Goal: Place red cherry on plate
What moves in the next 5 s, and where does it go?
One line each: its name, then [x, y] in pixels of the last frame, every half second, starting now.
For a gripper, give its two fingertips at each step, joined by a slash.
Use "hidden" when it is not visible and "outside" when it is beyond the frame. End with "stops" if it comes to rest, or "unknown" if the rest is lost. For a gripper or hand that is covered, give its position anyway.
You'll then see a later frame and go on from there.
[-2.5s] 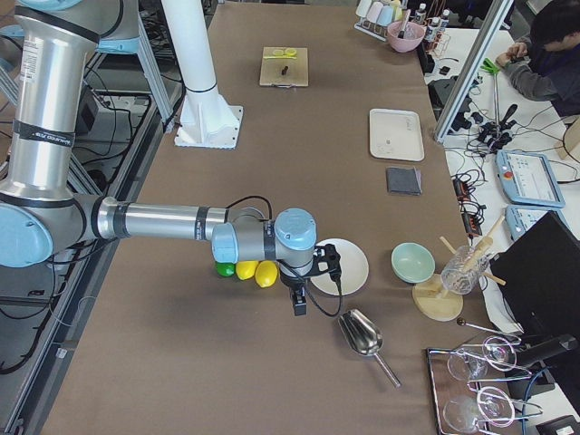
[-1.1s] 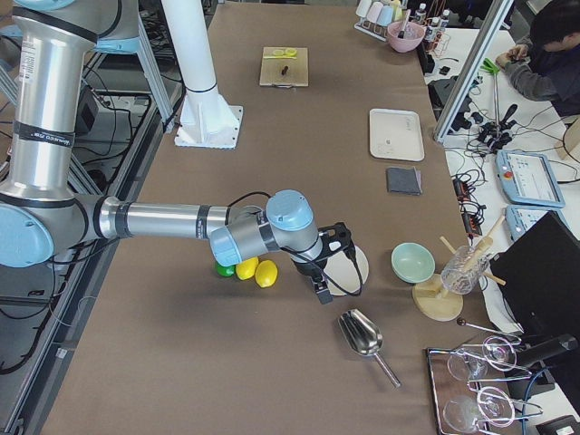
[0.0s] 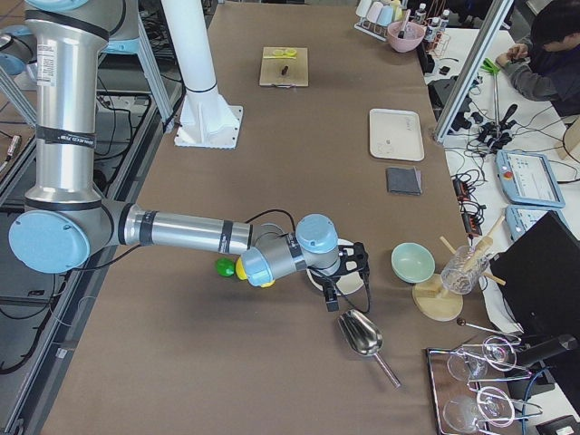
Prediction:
round white plate: [338, 266] [338, 266] [338, 266] [338, 262] [338, 255] [340, 227] [344, 187] [345, 150] [331, 137] [317, 125] hidden
robot's left gripper: outside outside outside outside outside outside outside outside outside outside [328, 0]/[326, 2]
robot's right gripper: [329, 275]/[334, 305] [328, 279]/[330, 306] [326, 284]/[326, 304] [325, 286]/[325, 300] [328, 287]/[327, 289] [340, 248]/[339, 249] [342, 192]/[342, 193] [323, 149]/[323, 150] [304, 133]/[303, 134] [313, 124]/[308, 138] [338, 133]/[334, 152]

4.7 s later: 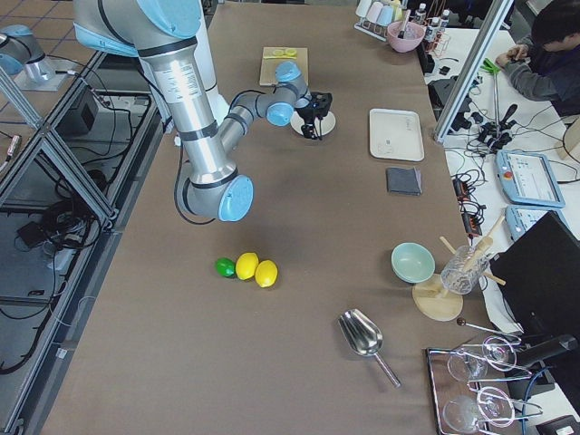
dark red cherry pair: hidden [285, 70] [285, 70] [285, 70] [285, 70] [285, 70] [285, 70] [288, 70] [293, 71] [298, 76] [304, 97]
robot's left gripper: outside [322, 7]/[320, 8] [307, 34]/[305, 38] [294, 56]/[291, 63] [290, 64]/[286, 71] [288, 68]/[284, 76] [287, 70]/[284, 77] [286, 73]/[285, 76] [288, 72]/[287, 73] [295, 82]/[294, 82] [304, 103]/[304, 104]
robot's right gripper: [320, 122]/[314, 139] [345, 142]/[343, 162] [356, 182]/[358, 206] [350, 210]/[353, 237] [348, 213]/[351, 240] [348, 213]/[351, 241] [348, 213]/[351, 240] [348, 213]/[351, 241] [348, 214]/[352, 241] [345, 218]/[348, 246] [340, 225]/[342, 253]

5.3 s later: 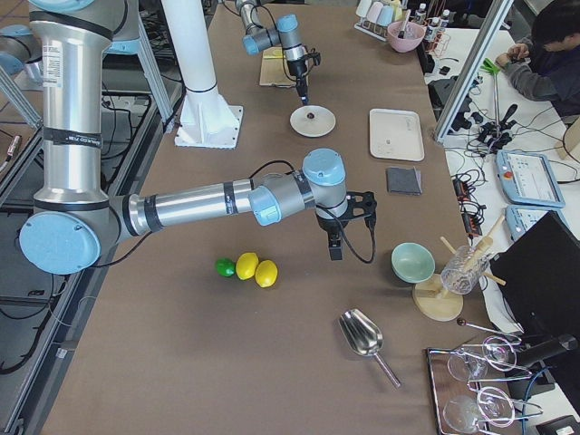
robot's left gripper: [307, 104]/[306, 106] [314, 91]/[313, 97] [334, 45]/[334, 55] outside outside outside outside outside outside stops
robot's right gripper: [337, 229]/[338, 257] [331, 238]/[330, 266] [320, 260]/[317, 289] [312, 270]/[314, 301] [302, 278]/[306, 309] [296, 276]/[299, 307] stops

